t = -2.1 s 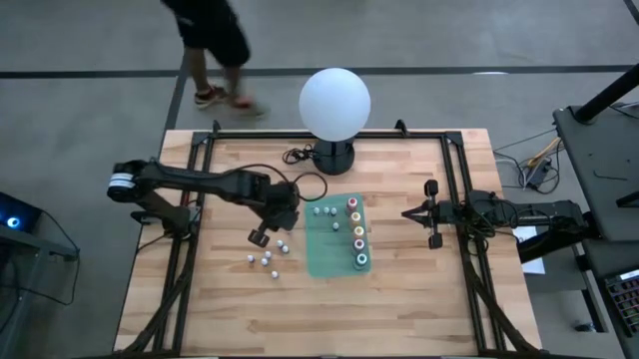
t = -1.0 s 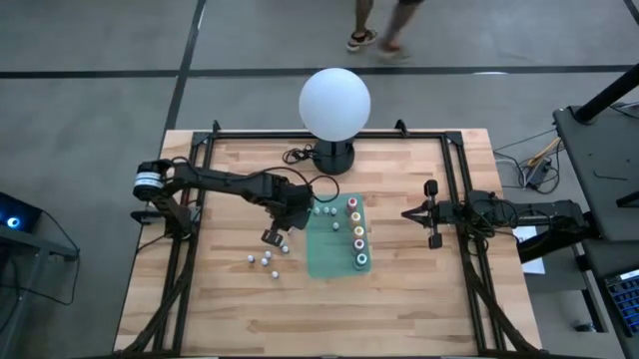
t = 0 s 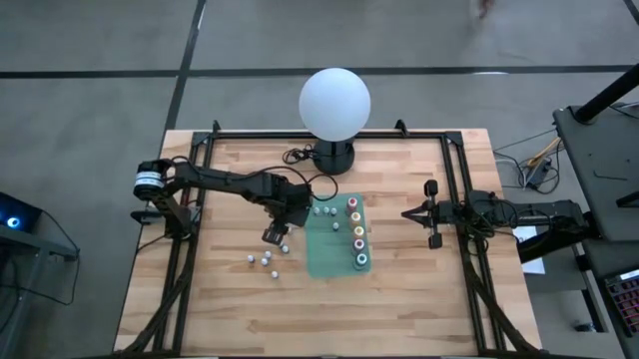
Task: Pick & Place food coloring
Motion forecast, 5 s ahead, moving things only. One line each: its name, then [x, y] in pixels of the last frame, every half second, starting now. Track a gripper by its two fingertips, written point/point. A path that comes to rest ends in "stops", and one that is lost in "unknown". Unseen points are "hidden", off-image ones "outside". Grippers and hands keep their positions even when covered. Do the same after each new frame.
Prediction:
robot's left gripper: [295, 219]/[290, 229] [295, 222]/[290, 232] [296, 223]/[292, 233] [296, 225]/[292, 235] [294, 227]/[291, 234] [294, 229]/[292, 232] [296, 222]/[295, 226] [303, 217]/[302, 220] [313, 215]/[312, 219] [322, 215]/[321, 219] [324, 218]/[323, 222]

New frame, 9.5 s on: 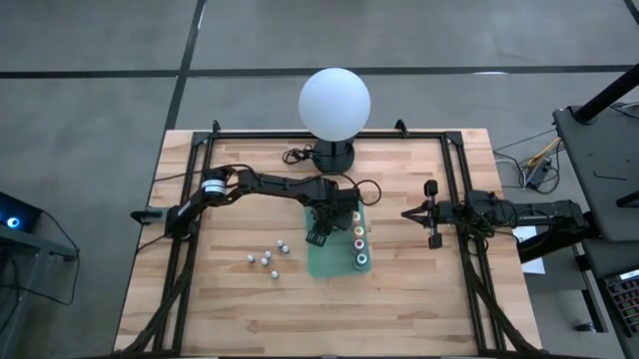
robot's left gripper: [332, 223]/[329, 230] [332, 219]/[329, 226] [332, 218]/[329, 224] [332, 212]/[330, 219] [326, 209]/[324, 216] [301, 218]/[299, 226] [281, 221]/[278, 229] [278, 218]/[276, 226] [280, 225]/[276, 232] [293, 227]/[288, 234] [285, 228]/[279, 233]

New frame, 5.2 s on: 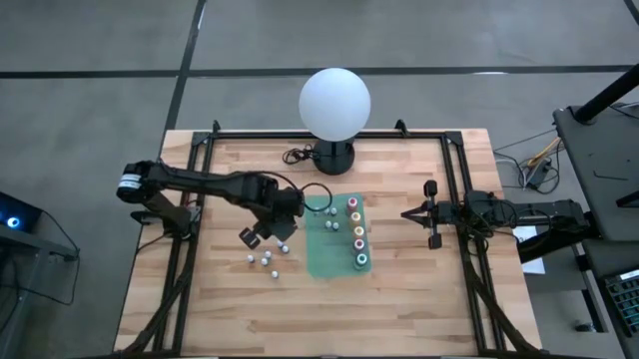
robot's left gripper: [285, 226]/[278, 232] [286, 234]/[279, 240] [284, 237]/[278, 243] [285, 239]/[279, 245] [286, 241]/[281, 247] [287, 242]/[282, 248] [288, 243]/[282, 248] [287, 243]/[283, 248] [286, 244]/[284, 246] [287, 239]/[285, 241] [292, 235]/[290, 237]

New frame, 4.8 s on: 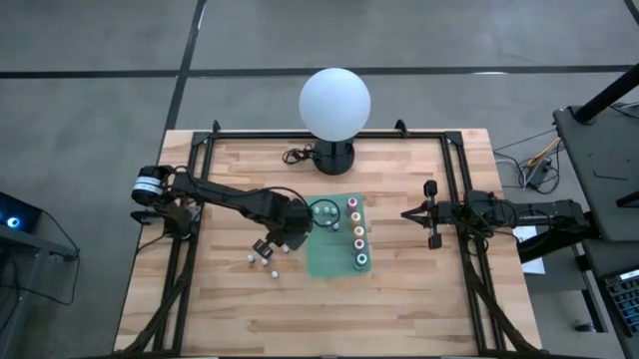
robot's left gripper: [292, 236]/[290, 238] [298, 229]/[296, 231] [304, 224]/[303, 227] [317, 217]/[316, 220] [319, 221]/[318, 224] [322, 225]/[321, 227] stops

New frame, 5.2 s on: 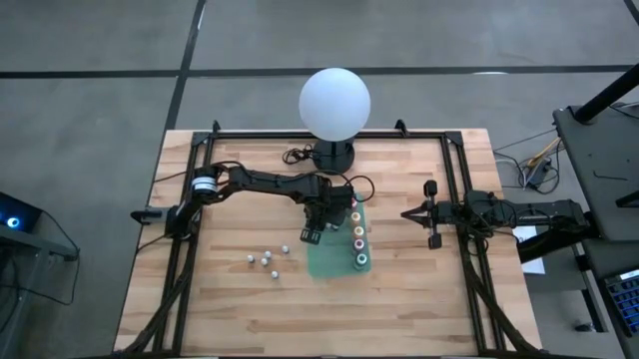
robot's left gripper: [324, 221]/[322, 225] [324, 220]/[323, 224] [328, 215]/[326, 219] [328, 220]/[327, 224] [325, 229]/[325, 229] [316, 238]/[316, 238] [298, 242]/[298, 242] [291, 243]/[291, 244] [289, 237]/[290, 247] [288, 240]/[289, 250] [284, 241]/[286, 252]

